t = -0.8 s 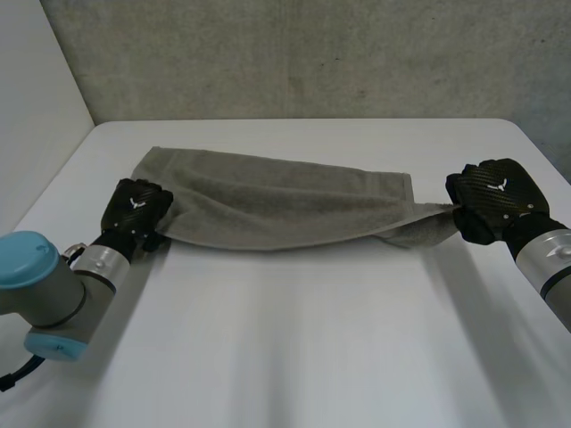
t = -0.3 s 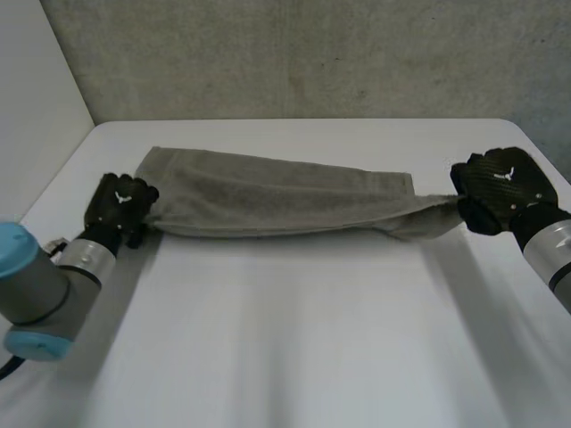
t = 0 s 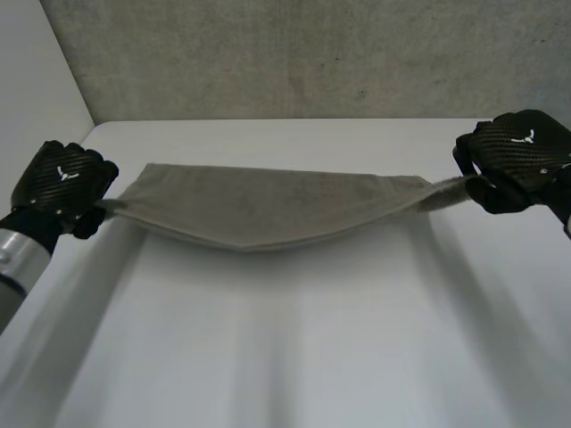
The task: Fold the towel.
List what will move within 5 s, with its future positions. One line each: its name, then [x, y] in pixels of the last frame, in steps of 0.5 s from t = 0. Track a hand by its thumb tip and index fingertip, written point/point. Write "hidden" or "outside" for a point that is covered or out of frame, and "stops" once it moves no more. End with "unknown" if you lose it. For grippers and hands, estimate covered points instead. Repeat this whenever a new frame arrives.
gray towel: [277, 205] [290, 240] [292, 235] [294, 229] [291, 228] [289, 229] [297, 233] [310, 238] [315, 242] [307, 241] [299, 241]
left robot hand: [103, 212]/[107, 192] [103, 215]/[104, 198] [130, 206]/[140, 175] [157, 198]/[175, 153] [161, 184]/[174, 111] [161, 211]/[165, 122] [164, 236]/[166, 145] [165, 239]/[167, 149] [171, 234]/[173, 142] [186, 214]/[186, 119] [201, 195]/[199, 96]
right robot hand: [469, 185]/[467, 173] [511, 229]/[503, 215] [482, 212]/[476, 197] [453, 194]/[448, 178] [439, 200]/[424, 148] [449, 251]/[430, 185] [404, 268]/[387, 217] [317, 250]/[298, 211] [266, 242]/[245, 209] [270, 249]/[247, 212] [274, 255]/[248, 216]

